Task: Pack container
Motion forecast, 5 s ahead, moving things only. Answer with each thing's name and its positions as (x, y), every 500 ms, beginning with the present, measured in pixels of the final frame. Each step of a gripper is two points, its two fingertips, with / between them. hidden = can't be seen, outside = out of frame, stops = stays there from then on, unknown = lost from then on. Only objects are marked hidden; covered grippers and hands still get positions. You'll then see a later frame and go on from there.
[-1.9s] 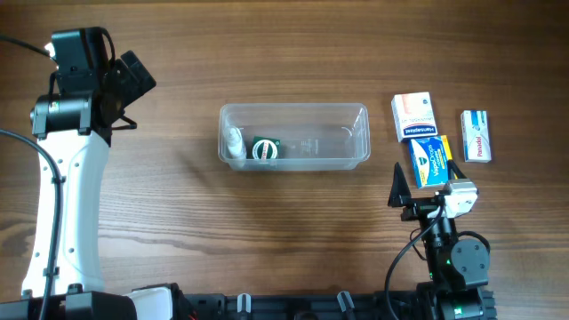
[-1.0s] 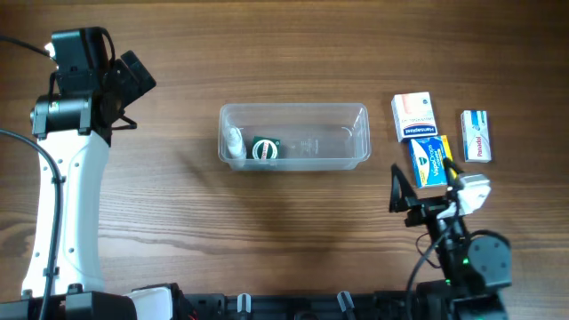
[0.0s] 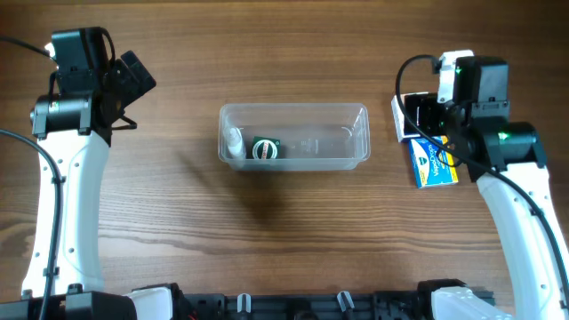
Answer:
white Hansaplast plaster box: (414, 116) (414, 116) (414, 116) (414, 116) (414, 116) (414, 116) (414, 116) (421, 104) (392, 101) (359, 113) (342, 129)
robot's right gripper: (409, 106)/(460, 100) (417, 102)/(462, 98) (405, 104)/(446, 96) (395, 119)/(432, 112) (395, 117)/(432, 112) (393, 122)/(430, 116) (399, 121)/(425, 116) (403, 112)/(431, 110) (378, 93)/(410, 90) (334, 117)/(366, 117) (325, 131)/(357, 131)

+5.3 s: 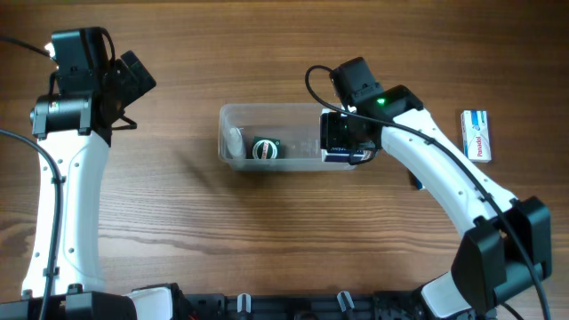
robot's right gripper: (325, 138)/(356, 139) (326, 133)/(356, 134) (326, 132)/(357, 133) (321, 133)/(362, 132) (322, 135)/(359, 134) (332, 127)/(377, 123) (413, 127)/(462, 138) (413, 154)/(457, 166) (418, 157)/(462, 167) (412, 161)/(454, 165) (414, 161)/(455, 165)

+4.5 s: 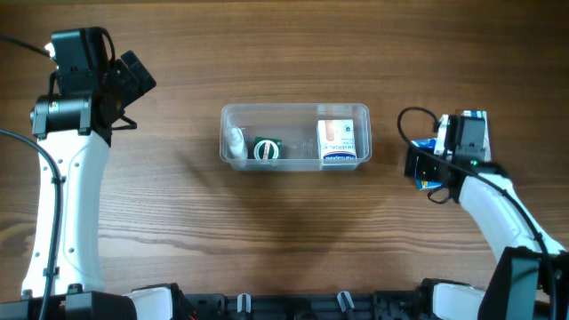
blue and yellow VapoDrops box: (433, 162) (433, 162) (432, 162) (430, 162) (436, 151) (387, 120) (331, 112) (311, 121) (303, 128) (302, 133) (303, 135)
robot's right gripper: (412, 161)/(454, 165) (414, 161)/(455, 165) (410, 162)/(450, 166) (414, 163)/(445, 169) (418, 146)/(448, 157) (374, 112)/(407, 118) (304, 120)/(337, 117) (298, 125)/(330, 125) (286, 133)/(318, 134) (289, 136)/(321, 137) (290, 135)/(322, 136)

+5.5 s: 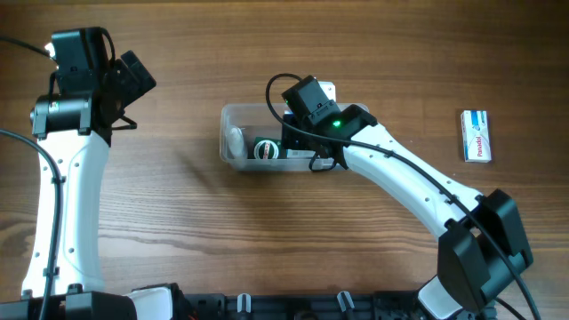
white Panadol box: (476, 136) (476, 136) (476, 136) hidden (476, 136) (476, 136) (476, 135) (476, 134) (478, 133) (479, 133) (465, 101)
robot's right gripper: (289, 131)/(326, 133) (287, 132)/(328, 134) (302, 135)/(344, 134) (419, 113)/(463, 133) (485, 118)/(526, 146) (469, 126)/(511, 145) (450, 141)/(490, 157) (451, 140)/(482, 154) (454, 143)/(476, 153) (456, 147)/(473, 155) (453, 117)/(474, 121)

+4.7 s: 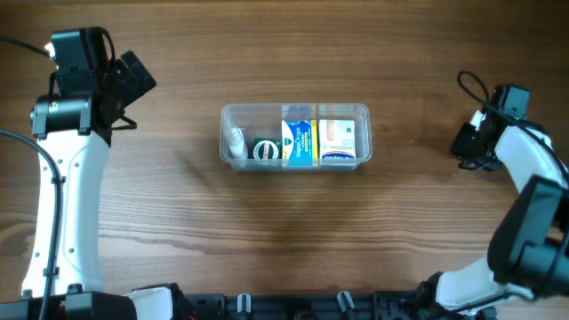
white Panadol box: (480, 133) (442, 94) (351, 112) (326, 127) (317, 143) (313, 150) stops
robot's right gripper: (459, 147)/(477, 155) (422, 109)/(443, 108) (341, 140)/(357, 122) (338, 148)/(348, 129) (333, 155)/(345, 126) (330, 144)/(343, 126) (331, 140)/(331, 140) (334, 148)/(334, 148) (330, 152)/(330, 152) (326, 151)/(327, 151) (326, 149)/(326, 149)

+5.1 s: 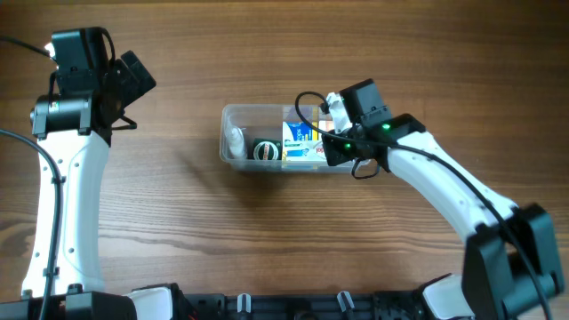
robot's right gripper: (326, 147)/(327, 147) (342, 123)/(353, 118) (418, 214)/(436, 202) (461, 275)/(476, 263) (443, 253)/(469, 235) (369, 197)/(409, 176) (355, 193)/(393, 175) (354, 192)/(392, 175) (362, 185)/(405, 171) (373, 177)/(419, 168) (360, 187)/(403, 173)

